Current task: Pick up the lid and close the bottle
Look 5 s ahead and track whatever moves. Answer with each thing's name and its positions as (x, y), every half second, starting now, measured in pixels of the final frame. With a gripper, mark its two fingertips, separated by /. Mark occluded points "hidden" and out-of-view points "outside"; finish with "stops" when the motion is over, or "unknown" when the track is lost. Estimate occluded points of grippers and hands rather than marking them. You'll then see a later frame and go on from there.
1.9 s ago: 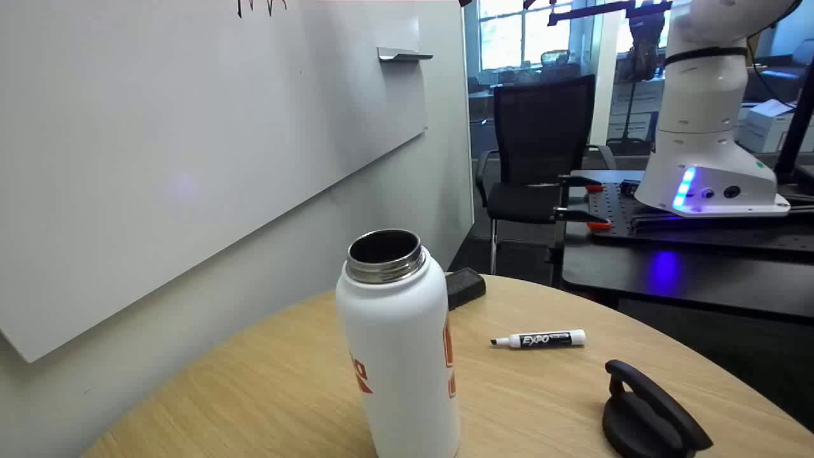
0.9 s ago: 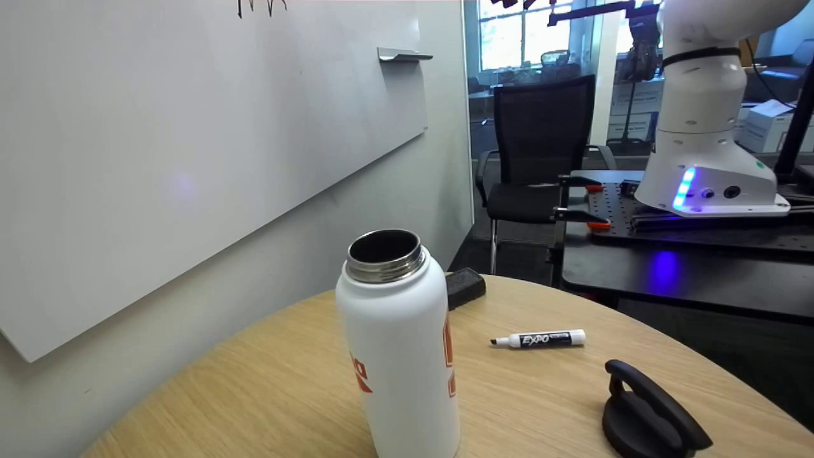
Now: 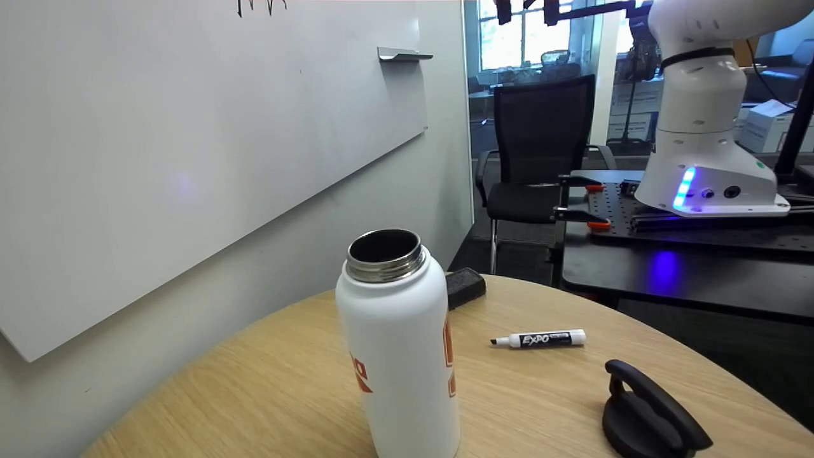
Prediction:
black lid with handle: (653, 415) (653, 415) (653, 415) (653, 415) (653, 415) (653, 415) (653, 415) (653, 415) (653, 417) (697, 395) (730, 352)
gripper: (507, 27)/(552, 25) (576, 90)/(670, 97) (577, 104)/(676, 111) (637, 182)/(752, 197) (650, 315)/(756, 320) (641, 349)/(750, 351) (609, 368)/(714, 370) (615, 395)/(702, 390) (642, 403)/(673, 401) (678, 388)/(700, 387) (760, 283)/(788, 283)

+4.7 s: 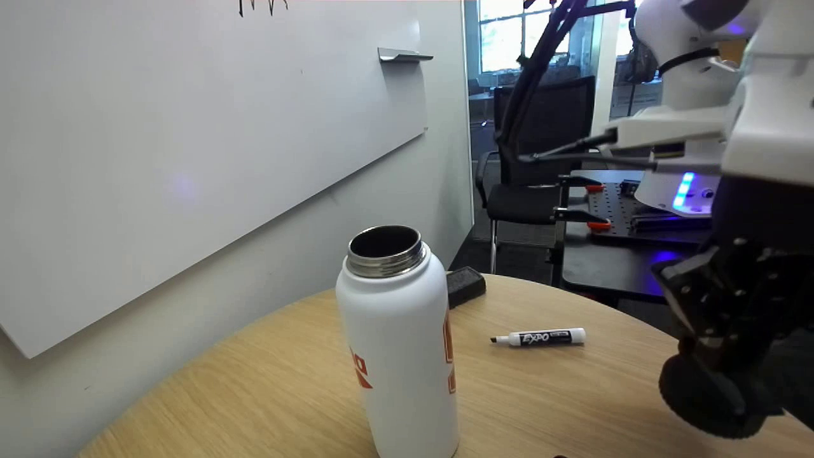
black lid with handle: (717, 385) (736, 335) (750, 273) (730, 134) (668, 17) (592, 51) (509, 93) (427, 134) (385, 159) (374, 179) (376, 198)
gripper: (712, 362)/(737, 361) (765, 260)/(795, 261) (758, 256)/(787, 257) (776, 68)/(808, 69) outside outside (471, 40)/(506, 38) (405, 86)/(438, 83) (361, 116)/(393, 115) (351, 138)/(379, 136) (354, 163)/(381, 161)

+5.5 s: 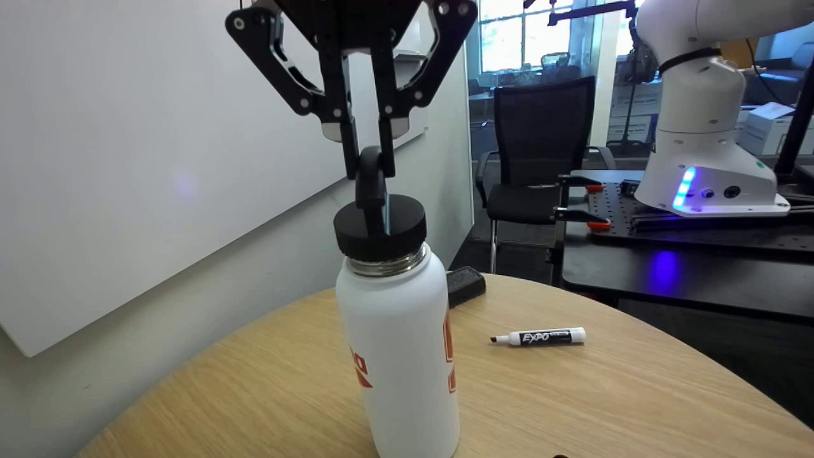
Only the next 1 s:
black lid with handle: (379, 212) (383, 224) (383, 229)
gripper: (358, 177)/(384, 175) (355, 184)/(394, 181) (314, 165)/(427, 158)

